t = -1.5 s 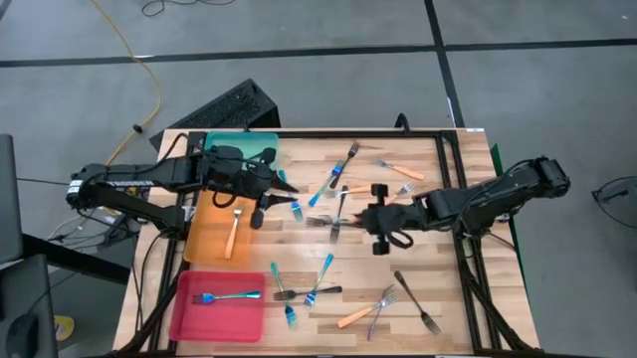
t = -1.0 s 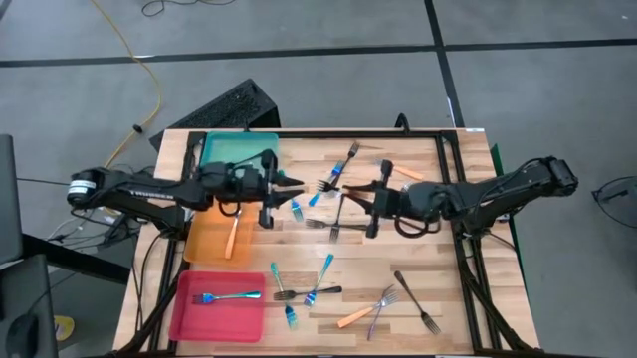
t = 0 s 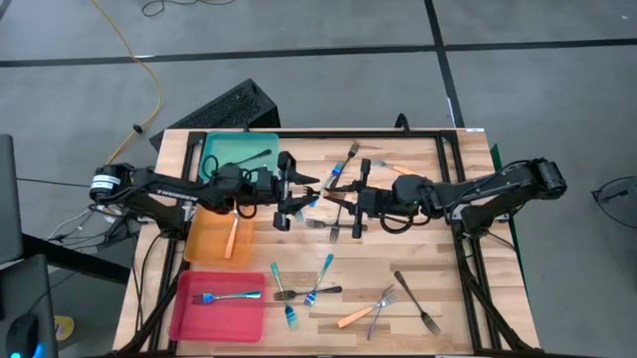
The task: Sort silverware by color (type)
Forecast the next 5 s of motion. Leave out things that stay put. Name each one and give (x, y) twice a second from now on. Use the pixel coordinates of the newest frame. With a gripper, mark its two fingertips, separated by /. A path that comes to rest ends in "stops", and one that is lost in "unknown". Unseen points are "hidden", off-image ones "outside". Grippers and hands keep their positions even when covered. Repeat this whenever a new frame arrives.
wooden-handled fork: (323, 192) (321, 191) (320, 191) (317, 189) (317, 187) (289, 175) (257, 196) (231, 215) (227, 225) (225, 231) (226, 233)
robot's left gripper: (319, 181)/(319, 196) (324, 188)/(322, 203) (324, 194)/(324, 195) (325, 188)/(325, 189) (324, 185)/(324, 185) (293, 177)/(293, 177) (260, 197)/(261, 197) (234, 204)/(235, 204) (228, 215)/(229, 215) (227, 225)/(228, 226) (227, 227)/(227, 227)
robot's right gripper: (324, 196)/(325, 191) (324, 197)/(324, 192) (324, 199)/(324, 194) (324, 202)/(325, 191) (332, 208)/(333, 192) (342, 213)/(344, 199) (344, 214)/(346, 200) stops

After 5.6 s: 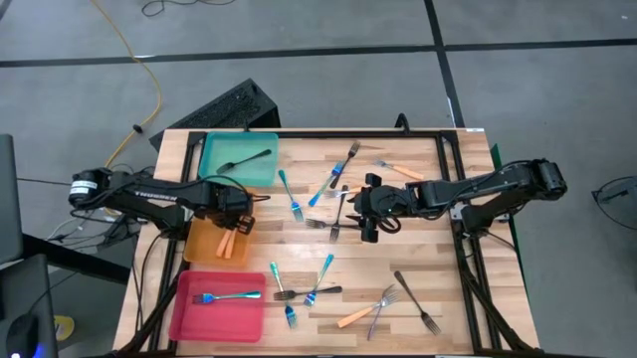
robot's left gripper: (233, 224)/(233, 224) (234, 226)/(234, 226) (234, 226)/(236, 227) (232, 223)/(238, 227) (229, 222)/(235, 227) (252, 205)/(258, 210) (257, 199)/(262, 205) (257, 196)/(263, 202) stops
robot's right gripper: (346, 217)/(348, 202) (347, 217)/(349, 203) (348, 217)/(349, 203) (348, 217)/(349, 203) (347, 209)/(350, 195) (326, 180)/(331, 168) (301, 204)/(306, 194) (299, 206)/(305, 196) (299, 204)/(305, 194) (304, 220)/(307, 208) (316, 229)/(318, 218)

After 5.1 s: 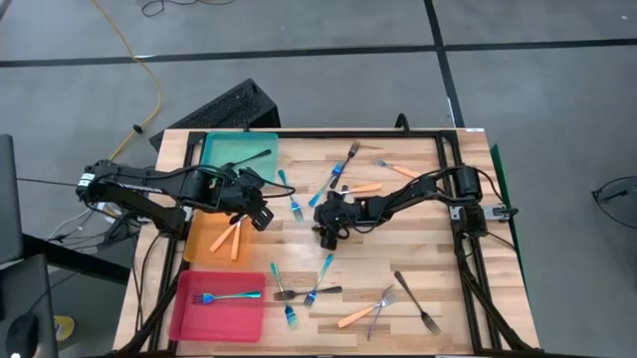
black fork: (338, 225) (336, 222) (343, 221) (342, 222) (342, 223) (332, 201) (323, 189) (315, 195) (307, 197) stops
robot's left gripper: (261, 195)/(267, 202) (259, 195)/(265, 201) (264, 194)/(270, 201) (267, 192)/(272, 199) (267, 191)/(272, 198) (275, 187)/(281, 194) (303, 186)/(305, 194) (310, 190)/(310, 198) (315, 191)/(316, 199) (314, 193)/(313, 202) (314, 197)/(314, 198)
robot's right gripper: (317, 231)/(319, 219) (307, 222)/(308, 208) (340, 219)/(339, 206) (342, 224)/(341, 212) (341, 220)/(341, 219) (333, 205)/(333, 204) (324, 175)/(324, 174) (310, 196)/(311, 195) (308, 198)/(308, 197) stops

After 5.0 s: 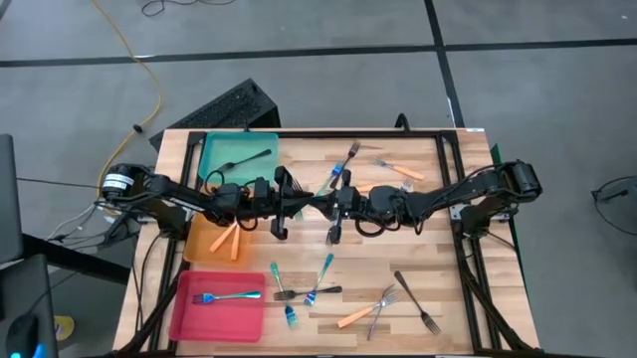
black fork: (305, 199) (305, 193) (306, 190) (291, 174) hidden hidden hidden (242, 162) stops
robot's left gripper: (314, 197)/(314, 198) (314, 191)/(314, 191) (313, 184)/(313, 184) (300, 168)/(300, 168) (277, 151)/(277, 151) (258, 137)/(258, 137) (250, 136)/(250, 136) (254, 153)/(254, 153) (251, 158)/(251, 158) (254, 161)/(255, 163) (255, 148)/(258, 154)
robot's right gripper: (307, 200)/(307, 199) (307, 205)/(309, 197) (306, 209)/(310, 195) (310, 210)/(313, 196) (316, 215)/(319, 202) (317, 216)/(320, 202) (318, 216)/(321, 203) (318, 221)/(321, 208) stops

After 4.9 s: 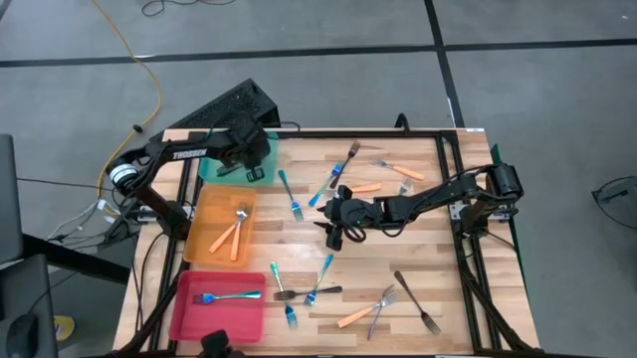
iridescent blue fork: (291, 196) (291, 196) (291, 196) (291, 196) (291, 196) (294, 195) (300, 195) (302, 199) (305, 202) stops
robot's left gripper: (254, 153)/(256, 158) (262, 148)/(264, 154) (278, 176)/(278, 184) (284, 195)/(284, 204) (283, 197)/(284, 206) (283, 197)/(283, 206) (283, 197)/(283, 206) (281, 191)/(281, 200) stops
robot's right gripper: (314, 223)/(317, 210) (314, 222)/(317, 210) (305, 215)/(310, 204) (295, 208)/(301, 199) (287, 198)/(293, 189) (297, 198)/(301, 194) (303, 200)/(303, 200) (302, 196)/(302, 196) (305, 204)/(312, 193) (302, 209)/(309, 198) (307, 207)/(309, 205)

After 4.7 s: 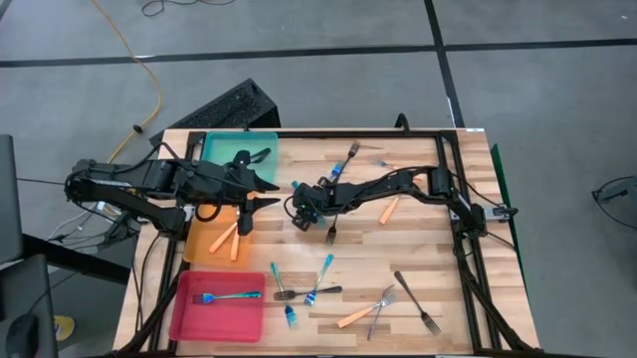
iridescent blue fork: (310, 205) (308, 201) (304, 184) (319, 181) (332, 181) (336, 193) (337, 201) stops
black fork: (336, 219) (339, 219) (353, 219) stops
robot's left gripper: (280, 190)/(280, 199) (279, 188)/(280, 198) (281, 191)/(281, 200) (281, 196)/(282, 206) (301, 208)/(300, 219) (321, 210)/(320, 220) (330, 199)/(330, 215) (330, 199)/(328, 215) (338, 204)/(335, 219) (344, 206)/(343, 218) (344, 207)/(344, 207)
robot's right gripper: (303, 209)/(310, 199) (307, 207)/(308, 206) (301, 184)/(302, 184) (317, 163)/(317, 162) (336, 181)/(335, 180) (334, 193)/(334, 192) (335, 203)/(335, 202) (335, 204)/(335, 203) (332, 205)/(332, 203) (331, 205)/(331, 204) (328, 199)/(327, 194)

